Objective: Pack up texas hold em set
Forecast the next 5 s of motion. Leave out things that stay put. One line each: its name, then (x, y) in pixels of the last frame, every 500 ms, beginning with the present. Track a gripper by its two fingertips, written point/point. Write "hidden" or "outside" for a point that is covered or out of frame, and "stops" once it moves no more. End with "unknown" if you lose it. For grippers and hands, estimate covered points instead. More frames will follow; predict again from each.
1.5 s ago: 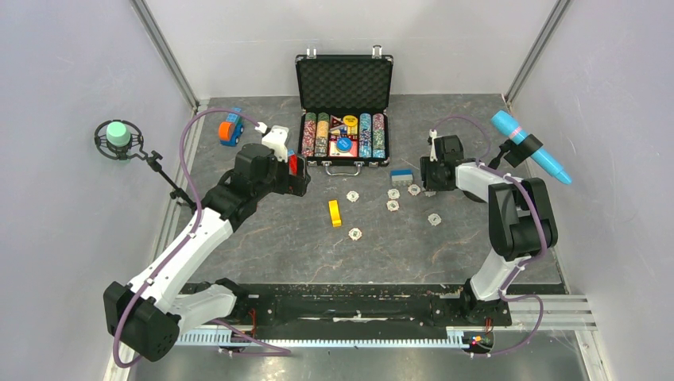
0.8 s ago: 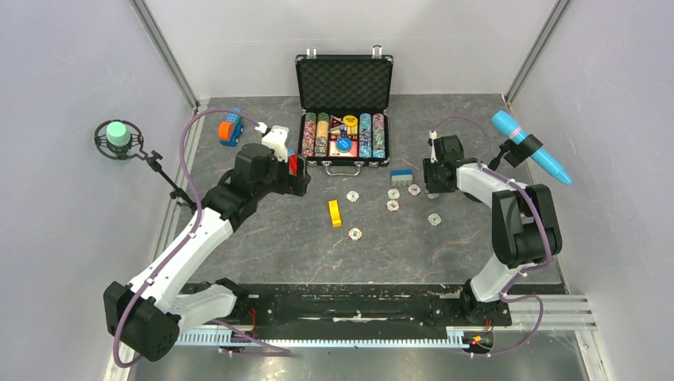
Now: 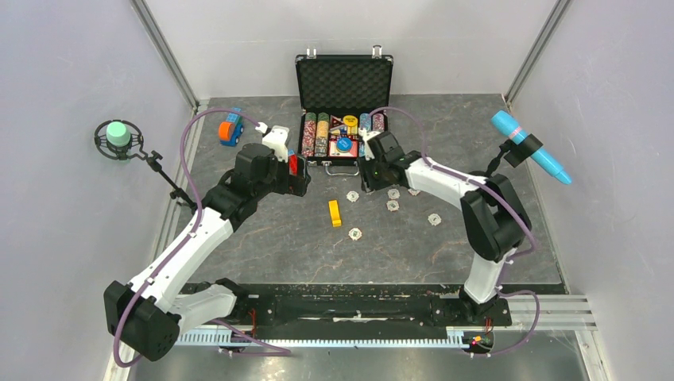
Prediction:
white poker chip: (368, 188) (362, 191) (357, 193) (353, 196) stops
robot's right gripper: (364, 187)/(374, 184) (345, 187)/(354, 184) (346, 188)/(355, 185) (346, 193)/(357, 188) (346, 191)/(360, 185) (376, 183)/(399, 178) (384, 194)/(403, 190) (387, 195)/(402, 192) (390, 193)/(400, 191) (369, 179)/(378, 176) (393, 190)/(408, 188)

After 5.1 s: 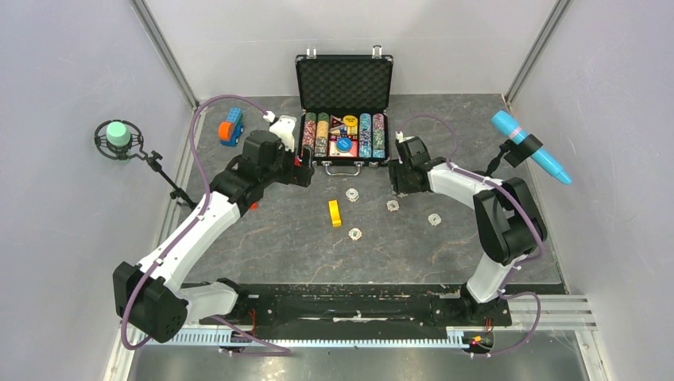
white poker chip: (402, 192) (402, 192) (401, 191) (399, 189) hidden hidden hidden (351, 192) stops
robot's right gripper: (395, 190)/(413, 188) (395, 191)/(412, 188) (399, 191)/(411, 189) (399, 189)/(409, 187) (390, 190)/(400, 188) (362, 184)/(372, 181) (350, 186)/(360, 183) (347, 188)/(356, 185) (347, 190)/(357, 186) (345, 191)/(358, 186) (372, 192)/(387, 188)

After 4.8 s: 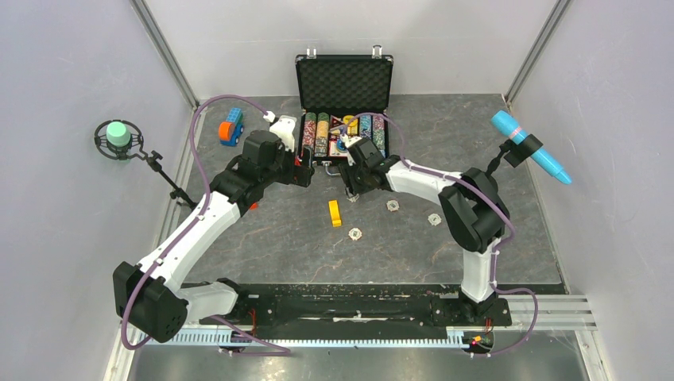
white poker chip: (434, 219) (434, 219) (434, 219) (434, 219) (434, 219) (431, 219) (428, 220) (425, 220) (393, 206) (362, 192) (349, 186)
robot's left gripper: (284, 162)/(313, 170) (285, 163)/(314, 170) (286, 163)/(314, 171) (286, 164)/(314, 171) (286, 164)/(314, 171) (286, 164)/(314, 171) (287, 165)/(315, 172) (286, 172)/(314, 180) (280, 174)/(308, 182) stops
robot's right gripper: (349, 191)/(362, 186) (413, 202)/(431, 201) (430, 213)/(449, 215) (427, 216)/(445, 217) (428, 217)/(445, 217) (428, 217)/(443, 217) (430, 216)/(441, 216) (419, 216)/(430, 214) (377, 195)/(387, 192) (346, 181)/(356, 178) (344, 183)/(354, 179)

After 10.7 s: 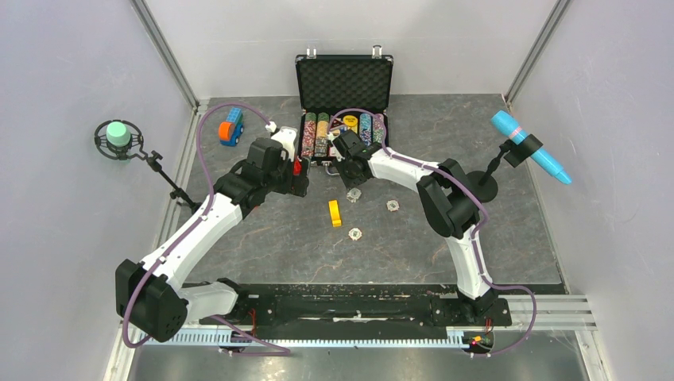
robot's left gripper: (278, 175)/(307, 182) (276, 174)/(306, 181) (267, 168)/(298, 174) (256, 167)/(288, 167) (246, 169)/(278, 167) (246, 173)/(278, 171) stops
robot's right gripper: (348, 187)/(352, 185) (340, 176)/(348, 172) (355, 145)/(383, 138) (369, 156)/(394, 153) (353, 172)/(378, 165) (345, 192)/(368, 181) (342, 199)/(364, 187) (345, 200)/(364, 190) stops

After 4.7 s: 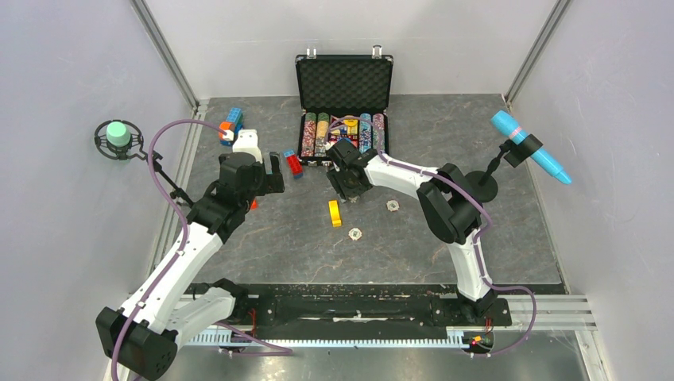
robot's left gripper: (247, 174)/(279, 172) (247, 174)/(279, 172) (248, 174)/(279, 173) (248, 174)/(279, 173) (248, 174)/(280, 173) (248, 174)/(280, 173) (248, 174)/(280, 173) (257, 176)/(287, 174) (262, 178)/(291, 175) (274, 179)/(301, 174) (313, 188)/(330, 179)
robot's right gripper: (346, 199)/(360, 192) (349, 194)/(362, 188) (349, 194)/(363, 188) (349, 195)/(363, 188) (349, 196)/(363, 189) (350, 197)/(361, 191) (351, 196)/(361, 191) (355, 197)/(365, 191) (357, 196)/(367, 190) (357, 197)/(366, 191) (365, 197)/(373, 188)

